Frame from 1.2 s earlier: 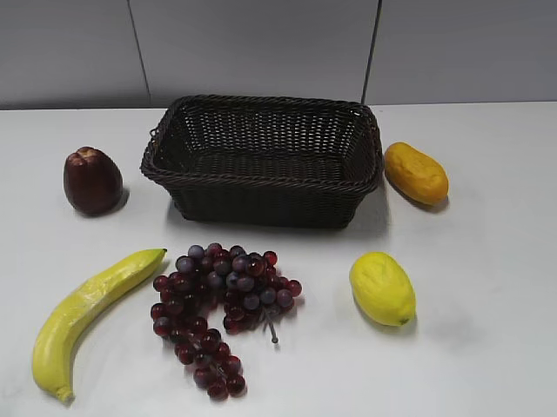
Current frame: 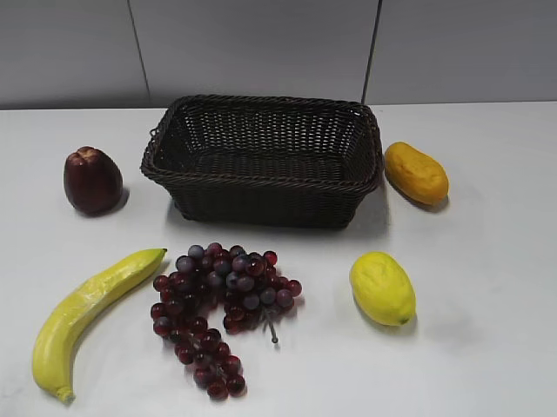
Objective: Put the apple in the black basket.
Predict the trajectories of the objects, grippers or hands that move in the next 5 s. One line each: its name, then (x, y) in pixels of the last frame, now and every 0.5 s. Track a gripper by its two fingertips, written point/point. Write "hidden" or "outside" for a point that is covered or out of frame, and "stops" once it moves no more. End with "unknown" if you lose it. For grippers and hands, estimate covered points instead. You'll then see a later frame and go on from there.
dark red apple: (92, 181) (92, 181) (92, 181) (92, 181) (92, 181) (92, 181) (92, 171) (93, 129) (107, 86) (266, 42) (281, 126)
robot's left gripper: outside outside outside outside/(23, 97) (30, 113)/(76, 125) (56, 142)/(97, 153) (64, 171)/(104, 181) (63, 165)/(101, 175) (74, 73)/(114, 82) (251, 18)/(289, 35) (270, 112)/(300, 133)

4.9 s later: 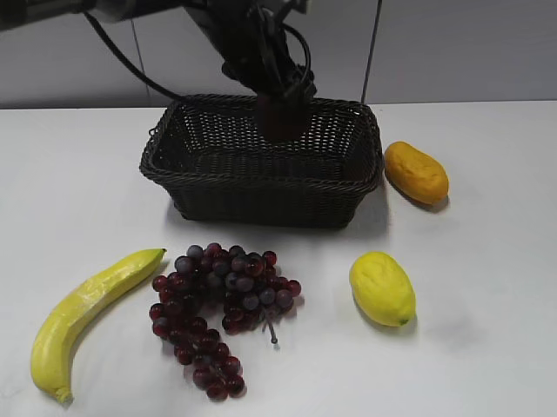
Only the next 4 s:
dark red apple: (283, 110) (277, 137) (271, 151) stops
robot's left gripper: (271, 93)/(302, 114) (268, 137)/(297, 158) (247, 140)/(282, 160) (170, 6)/(210, 19) outside/(17, 57) outside outside outside outside

